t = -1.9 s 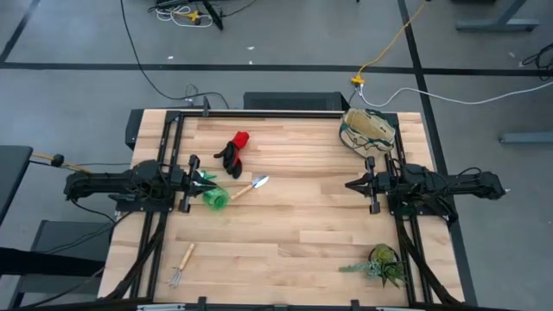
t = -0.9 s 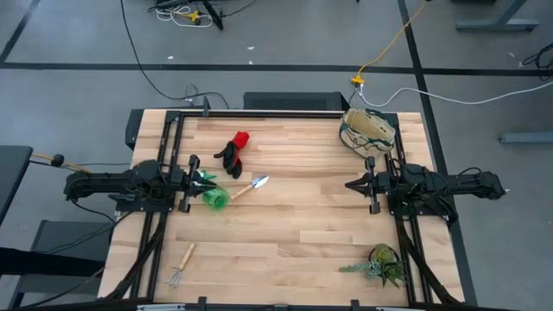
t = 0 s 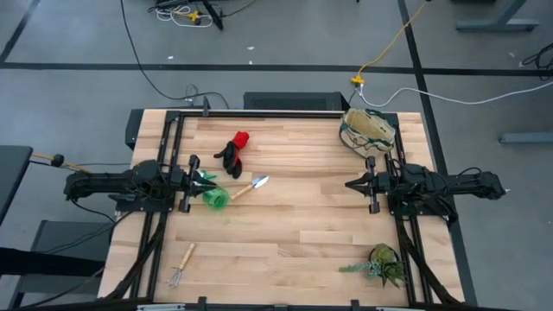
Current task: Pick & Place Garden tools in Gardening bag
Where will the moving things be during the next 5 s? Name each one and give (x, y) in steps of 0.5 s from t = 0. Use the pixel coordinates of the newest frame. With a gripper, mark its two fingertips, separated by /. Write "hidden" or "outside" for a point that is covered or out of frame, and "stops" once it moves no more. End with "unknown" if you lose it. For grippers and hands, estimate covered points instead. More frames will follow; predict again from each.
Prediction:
robot's left gripper: (217, 185)/(217, 188) (217, 185)/(217, 188) (217, 185)/(217, 188) (215, 179)/(215, 181) (205, 168)/(205, 168) (198, 156)/(198, 156) (209, 151)/(209, 151) (214, 144)/(214, 144) (215, 137)/(215, 138) (216, 140)/(216, 141) (224, 153)/(224, 155)

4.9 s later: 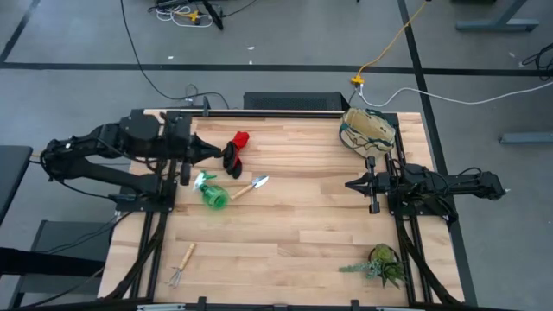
robot's left gripper: (222, 151)/(222, 152) (233, 158)/(233, 159) (233, 154)/(233, 155) (229, 160)/(229, 161) (230, 170)/(230, 172) (226, 170)/(225, 176) (223, 167)/(218, 177) (215, 175)/(208, 187) (209, 178)/(202, 190) stops

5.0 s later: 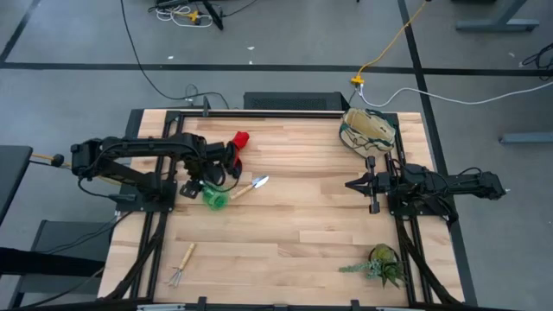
robot's left gripper: (206, 178)/(201, 189) (210, 165)/(216, 175) (208, 168)/(219, 174) (202, 179)/(215, 182) (199, 182)/(212, 186) (199, 178)/(211, 182) (203, 174)/(215, 179) (203, 173)/(215, 178) (206, 171)/(218, 175) (204, 172)/(216, 174) (200, 173)/(214, 171)

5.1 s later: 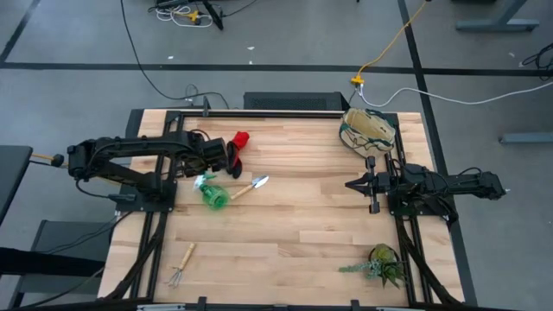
green spray bottle: (213, 192) (213, 192) (213, 192) (213, 193) (213, 193) (212, 195) (211, 196) (211, 195) (215, 189) (223, 176) (239, 161)
robot's left gripper: (201, 173)/(213, 170) (194, 176)/(207, 171) (193, 181)/(205, 175) (194, 190)/(206, 183) (196, 194)/(207, 187) (199, 196)/(209, 188) (201, 194)/(207, 190) (202, 192)/(208, 188) (209, 184)/(216, 180) (220, 166)/(227, 166) (241, 149)/(248, 152)

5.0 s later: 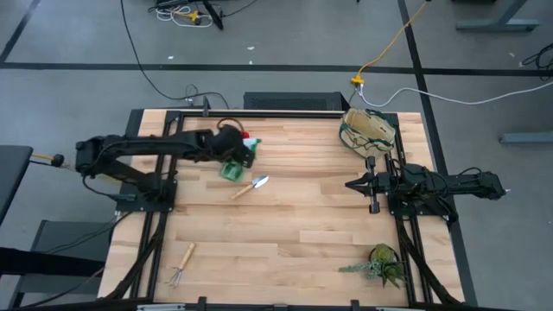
green spray bottle: (239, 161) (261, 151) (270, 147) (271, 156) (271, 162) stops
robot's left gripper: (241, 149)/(248, 152) (268, 138)/(273, 143) (283, 134)/(286, 141) (287, 147)/(287, 154) (287, 152)/(286, 159) stops
robot's right gripper: (345, 186)/(345, 185) (345, 186)/(345, 185) (345, 186)/(345, 185) (345, 186)/(345, 185) (345, 186)/(345, 185) (346, 186)/(345, 185) (348, 181)/(348, 180) (356, 164)/(356, 163) (357, 155)/(357, 154) (353, 141)/(353, 140) (345, 134)/(345, 133)

